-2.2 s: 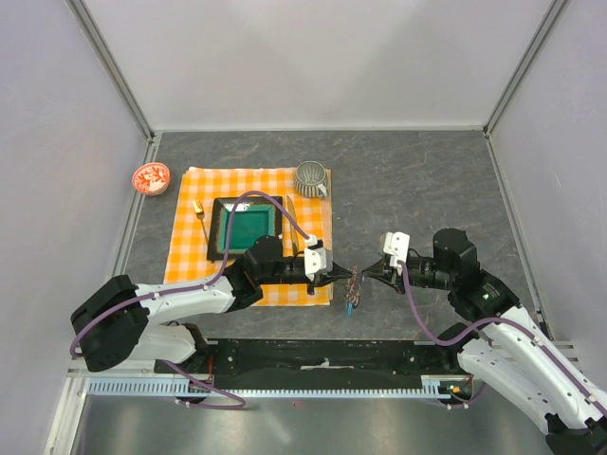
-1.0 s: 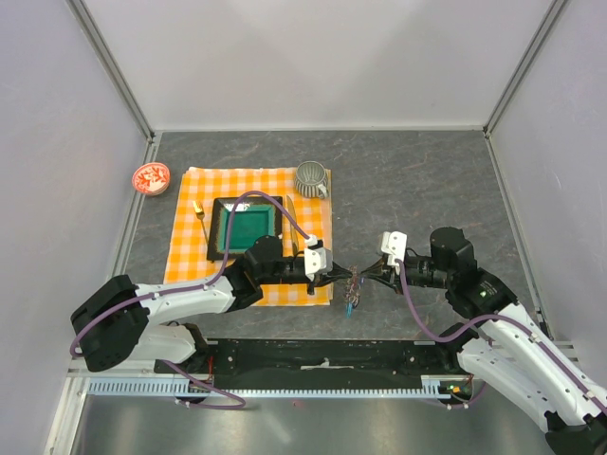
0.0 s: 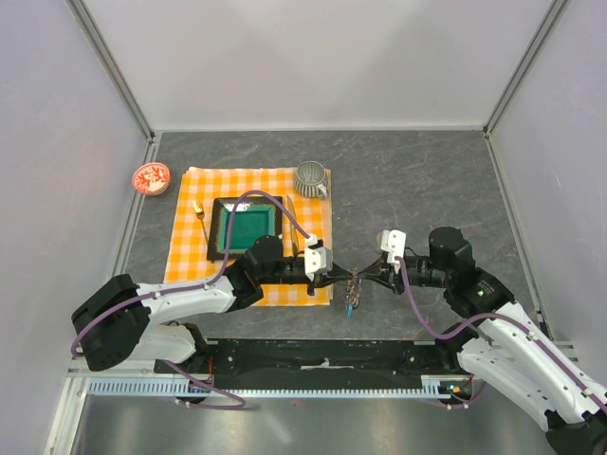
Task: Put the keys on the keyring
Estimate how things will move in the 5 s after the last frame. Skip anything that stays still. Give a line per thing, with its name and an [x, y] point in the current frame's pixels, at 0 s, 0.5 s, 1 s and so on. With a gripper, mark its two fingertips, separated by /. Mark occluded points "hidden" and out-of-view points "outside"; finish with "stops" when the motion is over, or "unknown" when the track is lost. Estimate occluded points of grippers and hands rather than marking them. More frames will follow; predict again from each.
robot's right gripper: [359, 274]/[359, 274] [357, 273]/[357, 270] [367, 271]/[369, 265] [367, 276]/[369, 270] [366, 279]/[367, 272] [368, 276]/[369, 272] [366, 275]/[366, 275] [366, 276]/[366, 276] [367, 276]/[367, 276] [369, 273]/[369, 273] [371, 271]/[371, 271]

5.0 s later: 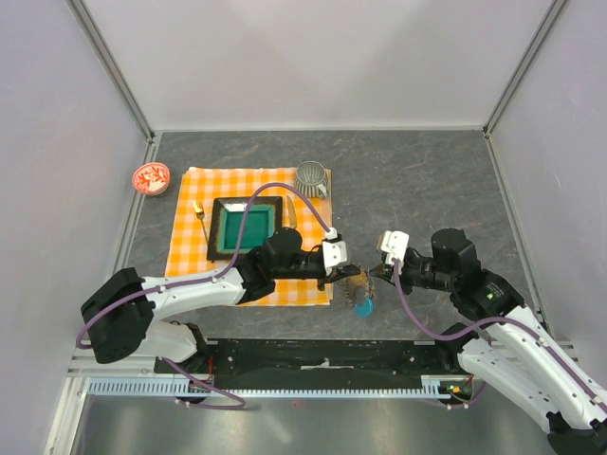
metal keyring disc with blue handle: [359, 290] [359, 291] [359, 291] [360, 291] [360, 292] [356, 291] [355, 289] [358, 282] [356, 268] [359, 256] [360, 259]
blue-headed key: [370, 283] [369, 282] [370, 283] [370, 283] [371, 283] [368, 281] [369, 279] [365, 273] [365, 256] [365, 249] [364, 248]
robot's left gripper: [360, 272]/[360, 272] [361, 274]/[361, 274] [361, 275]/[361, 275] [362, 274]/[362, 274] [363, 275]/[363, 275] [362, 271]/[362, 271] [359, 269]/[359, 269] [358, 264]/[358, 264] [360, 249]/[360, 249] [361, 237]/[361, 237] [359, 239]/[359, 239]
robot's right gripper: [371, 271]/[371, 271] [370, 271]/[370, 271] [370, 271]/[370, 271] [369, 270]/[369, 270] [367, 270]/[367, 270] [368, 270]/[368, 270] [369, 268]/[371, 263] [367, 259]/[370, 253] [372, 245]/[380, 236] [370, 239]/[379, 232] [367, 241]/[375, 234]

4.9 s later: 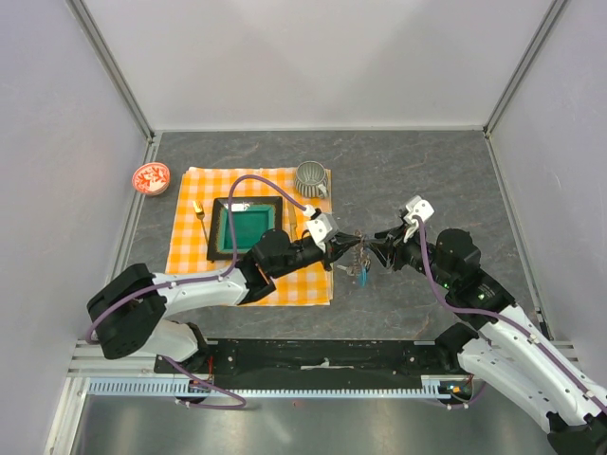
metal keyring disc with blue handle: [360, 258] [353, 263] [355, 266] [353, 268] [353, 271] [354, 273] stops
blue-headed key: [364, 248] [360, 248] [359, 255] [359, 256] [360, 259] [361, 261] [362, 260] [363, 262] stops
robot's left gripper: [360, 239]/[360, 239] [354, 243]/[354, 243] [355, 246]/[355, 246] [356, 249]/[356, 249] [356, 251]/[356, 251] [355, 252]/[355, 252] [354, 251]/[354, 251] [355, 252]/[355, 252] [355, 251]/[355, 251] [355, 251]/[355, 251] [344, 237]/[347, 253]
robot's right gripper: [367, 241]/[375, 234] [365, 241]/[371, 234] [358, 248]/[363, 240] [358, 251]/[361, 246] [361, 251]/[364, 245] [363, 256]/[366, 250] [367, 253]/[371, 244] [363, 252]/[366, 244] [359, 256]/[361, 250] [360, 256]/[360, 256] [363, 258]/[363, 258]

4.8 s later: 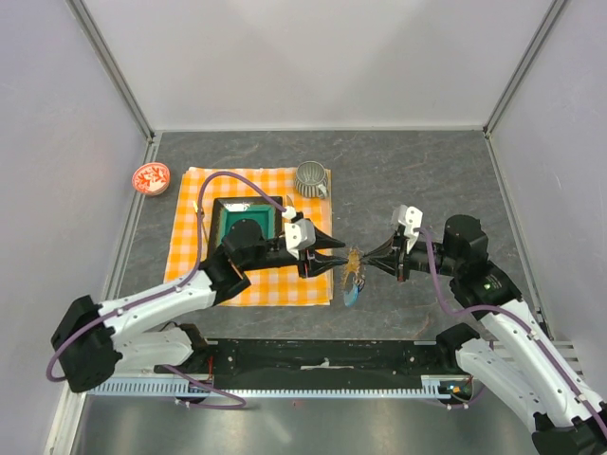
robot's left gripper: [346, 246]/[348, 259] [355, 238]/[355, 254] [362, 257]/[360, 265] [362, 263]/[362, 263] [357, 267]/[357, 267] [359, 261]/[359, 261] [360, 260]/[360, 260] [363, 255]/[363, 255] [366, 253]/[366, 253] stops

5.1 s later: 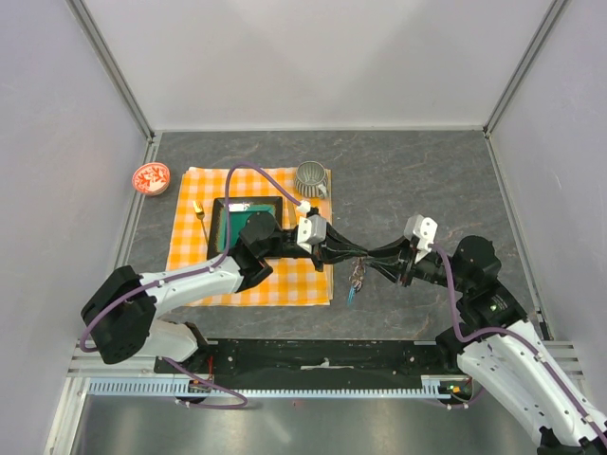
blue-headed key: [363, 264] [361, 265] [367, 261] [370, 265] [371, 268] [371, 269] [372, 270] [359, 278] [362, 269] stops
robot's left gripper: [368, 252]/[368, 252] [367, 253]/[367, 253] [354, 240]/[355, 259] [366, 247]/[365, 261] [369, 258]/[368, 265] [371, 260]/[369, 266] [369, 262]/[369, 262] [356, 262]/[356, 262] [356, 256]/[356, 256] [356, 262]/[356, 262] [357, 264]/[357, 264]

